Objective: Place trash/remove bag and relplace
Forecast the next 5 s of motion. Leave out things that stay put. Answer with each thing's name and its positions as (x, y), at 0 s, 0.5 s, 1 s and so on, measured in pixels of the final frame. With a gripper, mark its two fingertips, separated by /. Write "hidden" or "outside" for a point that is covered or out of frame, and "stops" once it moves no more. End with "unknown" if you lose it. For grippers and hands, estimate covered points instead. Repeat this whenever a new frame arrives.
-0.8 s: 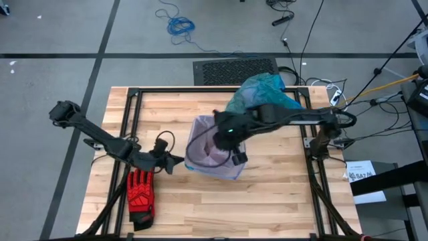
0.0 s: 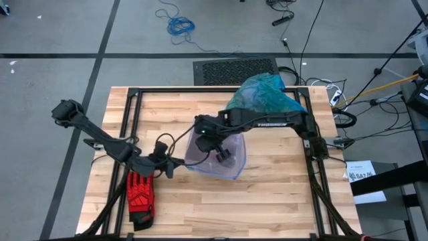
robot's left gripper: (185, 161)/(185, 161) (186, 161)/(186, 161) (186, 156)/(186, 156) (189, 154)/(189, 154) (193, 157)/(193, 157) (193, 157)/(193, 157) (192, 157)/(192, 157) (193, 156)/(193, 156) (193, 156)/(193, 156) (185, 143)/(185, 143) (171, 126)/(171, 126)
robot's right gripper: (205, 146)/(205, 146) (210, 150)/(210, 150) (210, 152)/(210, 152) (207, 152)/(207, 152) (208, 154)/(208, 154) (211, 152)/(211, 152) (211, 145)/(211, 145) (227, 141)/(227, 141) (227, 135)/(227, 135) (239, 114)/(239, 114) (248, 117)/(248, 117)

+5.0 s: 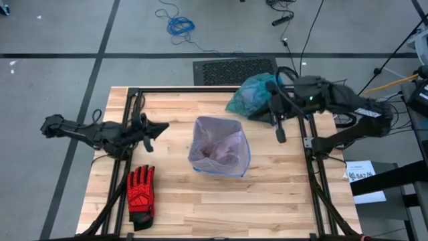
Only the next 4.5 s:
robot's left gripper: (171, 126)/(171, 126) (173, 115)/(173, 115) (169, 113)/(169, 113) (172, 122)/(172, 122) (165, 124)/(165, 124) stops
robot's right gripper: (248, 117)/(248, 117) (262, 113)/(262, 113) (271, 122)/(271, 122) (267, 131)/(267, 131) stops

